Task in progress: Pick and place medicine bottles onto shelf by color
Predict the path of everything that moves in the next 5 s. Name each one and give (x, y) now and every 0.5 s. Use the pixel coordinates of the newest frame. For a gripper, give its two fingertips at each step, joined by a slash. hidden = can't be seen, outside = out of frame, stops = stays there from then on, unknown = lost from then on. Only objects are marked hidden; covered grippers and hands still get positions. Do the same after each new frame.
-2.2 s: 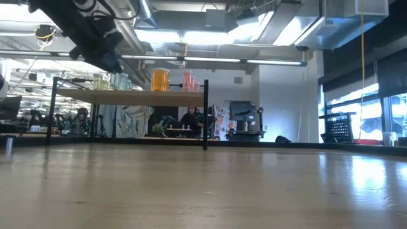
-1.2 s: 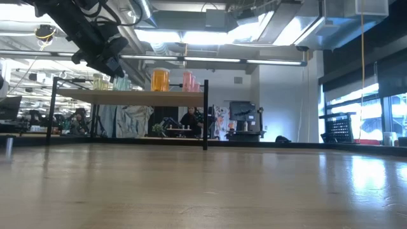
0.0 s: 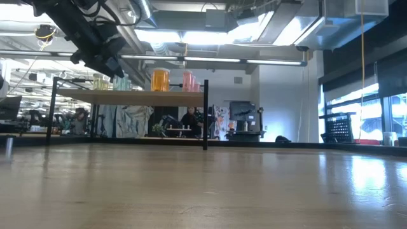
robot's left gripper: (117, 76)/(123, 75) (117, 67)/(123, 65) (124, 50)/(127, 45) (124, 3)/outside outside outside outside outside stops

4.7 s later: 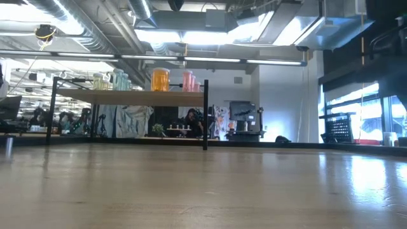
pale yellow medicine bottle: hidden hidden hidden hidden (385, 116) (301, 50) (260, 26) (238, 13) (237, 7) (237, 4) (235, 4)
robot's left gripper: outside outside outside outside outside outside (223, 14)/outside (223, 19)/(225, 6) (222, 22)/(223, 8) (225, 29)/(226, 15) (223, 19)/(224, 3)
robot's right gripper: outside outside outside outside (400, 125)/outside (293, 39)/(299, 50) (250, 15)/(253, 29) (232, 8)/(235, 22) (230, 4)/(233, 18) (229, 0)/(232, 15) outside/(233, 12)

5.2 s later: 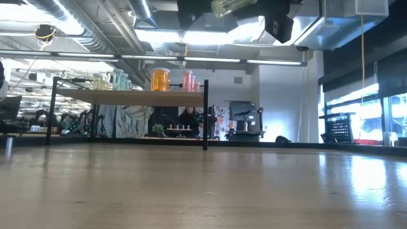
pale yellow medicine bottle: (233, 4) (236, 7) (235, 9) (234, 10) (234, 10) (235, 8) (236, 6) (228, 62) (214, 151) (208, 152) (207, 153)
robot's left gripper: (225, 11)/outside (217, 18)/outside (222, 20)/(223, 1) (225, 25)/(225, 6) (226, 27)/(227, 9) (226, 25)/(226, 5) (226, 23)/(226, 3) (229, 18)/outside (228, 21)/(228, 1) (187, 60)/(187, 45) (180, 76)/(168, 68)
robot's right gripper: outside/(234, 12) (235, 1)/(236, 17) (233, 3)/(235, 18) (232, 4)/(233, 19) (232, 4)/(233, 19) (234, 0)/(234, 16) outside/(235, 16) outside/(235, 16) (237, 0)/(237, 22) (238, 2)/(239, 24) (243, 51)/(247, 68)

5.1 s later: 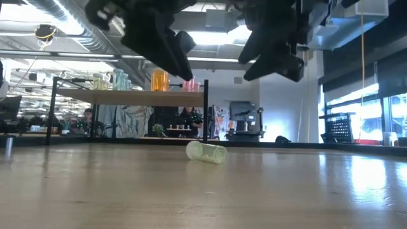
pale yellow medicine bottle: (207, 153) (207, 153) (207, 153) (202, 152) (198, 152) (194, 152) (176, 139) (158, 126) (122, 82) (73, 43) (58, 24)
robot's left gripper: (187, 78)/(176, 73) (197, 126)/(185, 127) (199, 132)/(185, 137) (199, 143)/(185, 149) (199, 144)/(186, 150) (190, 155)/(177, 160) (187, 160)/(177, 164) (168, 148)/(160, 150) (124, 88)/(117, 85) (72, 57)/(67, 54) (57, 16)/(52, 9)
robot's right gripper: (243, 61)/(247, 77) (244, 69)/(249, 84) (243, 69)/(248, 85) (239, 72)/(245, 87) (239, 72)/(245, 86) (239, 72)/(245, 86) (239, 71)/(245, 86) (241, 71)/(246, 86) (245, 73)/(249, 87) (244, 72)/(248, 87) (243, 70)/(247, 85)

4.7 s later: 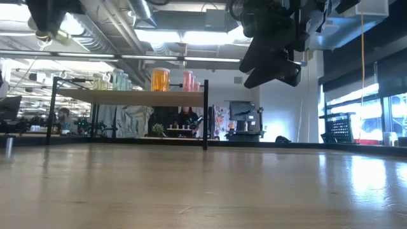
pale yellow medicine bottle: (53, 33) (60, 17) (55, 12) (38, 12) hidden hidden hidden hidden hidden hidden hidden
robot's left gripper: (53, 39)/(47, 36) (56, 15)/(51, 8) (48, 17)/(41, 9) (26, 9)/outside outside outside outside outside outside outside outside
robot's right gripper: (244, 72)/(248, 86) (225, 49)/(228, 67) outside/(190, 3) stops

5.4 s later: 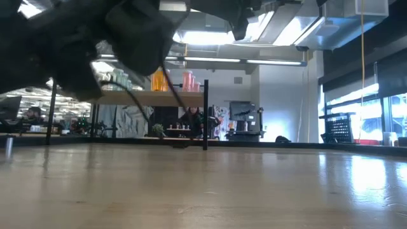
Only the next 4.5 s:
robot's right gripper: outside/(191, 5) outside/(191, 2) outside stops

